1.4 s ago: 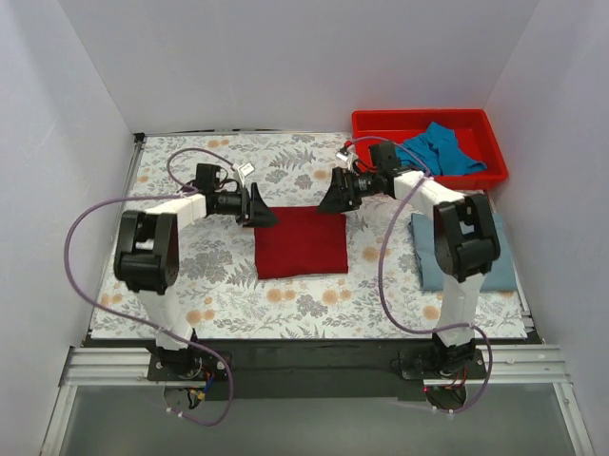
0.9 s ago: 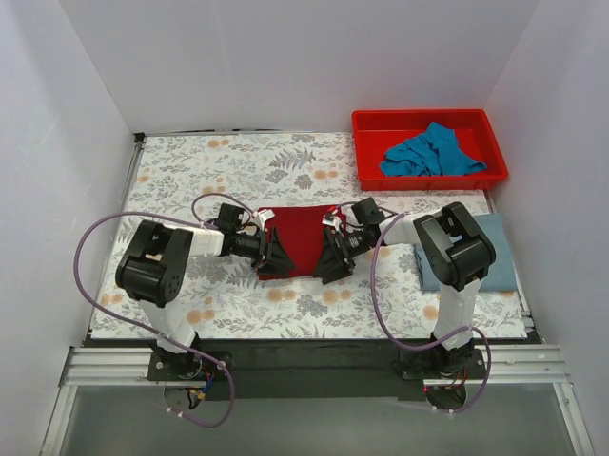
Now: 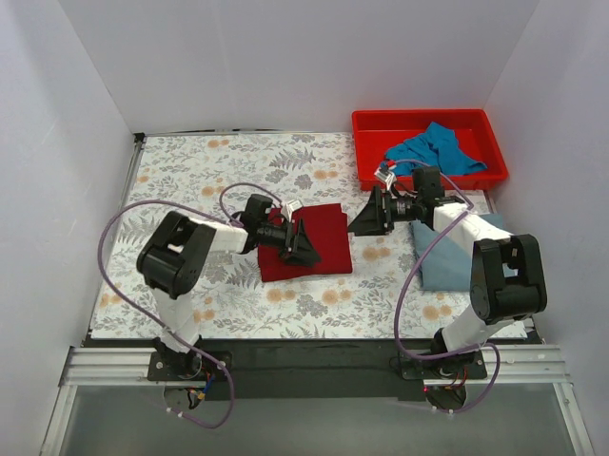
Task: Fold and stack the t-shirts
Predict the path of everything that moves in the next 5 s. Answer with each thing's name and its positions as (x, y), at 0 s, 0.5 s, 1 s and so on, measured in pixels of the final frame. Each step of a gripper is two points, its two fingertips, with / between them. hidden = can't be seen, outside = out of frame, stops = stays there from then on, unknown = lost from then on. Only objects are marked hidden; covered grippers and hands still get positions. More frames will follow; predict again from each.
folded dark red t-shirt: (305, 241) (305, 241) (304, 241) (303, 241) (305, 243) (309, 246) (318, 249) (355, 255) (398, 253) (425, 244) (438, 240)
robot's left gripper: (318, 265)/(324, 252) (326, 247)/(333, 238) (353, 272)/(358, 276) (352, 277)/(352, 277) (356, 275)/(356, 275) (356, 273)/(356, 273) (348, 274)/(351, 276) (306, 251)/(319, 256) (295, 251)/(310, 258) (284, 254)/(303, 263) (282, 254)/(301, 262)
robot's right gripper: (346, 228)/(354, 232) (355, 238)/(370, 243) (362, 236)/(380, 244) (363, 238)/(381, 248) (343, 242)/(360, 253) (330, 247)/(342, 261) (335, 250)/(336, 250) (373, 245)/(374, 245) (420, 249)/(421, 249) (440, 235)/(441, 235) (451, 229)/(452, 229)

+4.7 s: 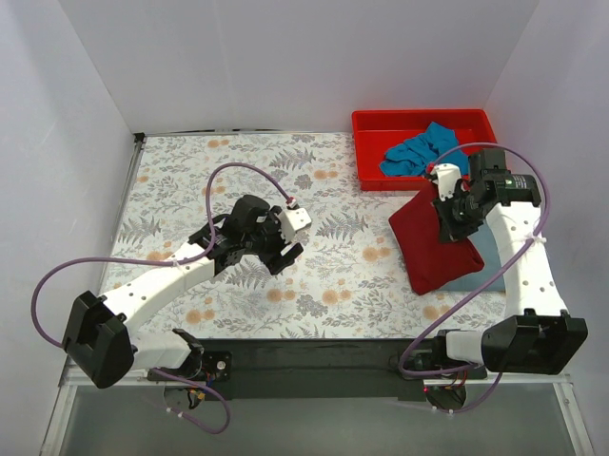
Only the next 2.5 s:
folded dark red t-shirt: (433, 241) (441, 239) (448, 237) (457, 240) (460, 247) (460, 248)
robot's left gripper: (284, 254)/(302, 262) (282, 254)/(301, 262) (280, 256)/(299, 265) (280, 257)/(299, 265) (275, 257)/(297, 265) (256, 225)/(278, 213)
robot's right gripper: (443, 237)/(444, 237) (451, 229)/(452, 229) (462, 233)/(462, 233) (477, 235)/(477, 235) (480, 235)/(510, 225) (468, 209)/(499, 193)

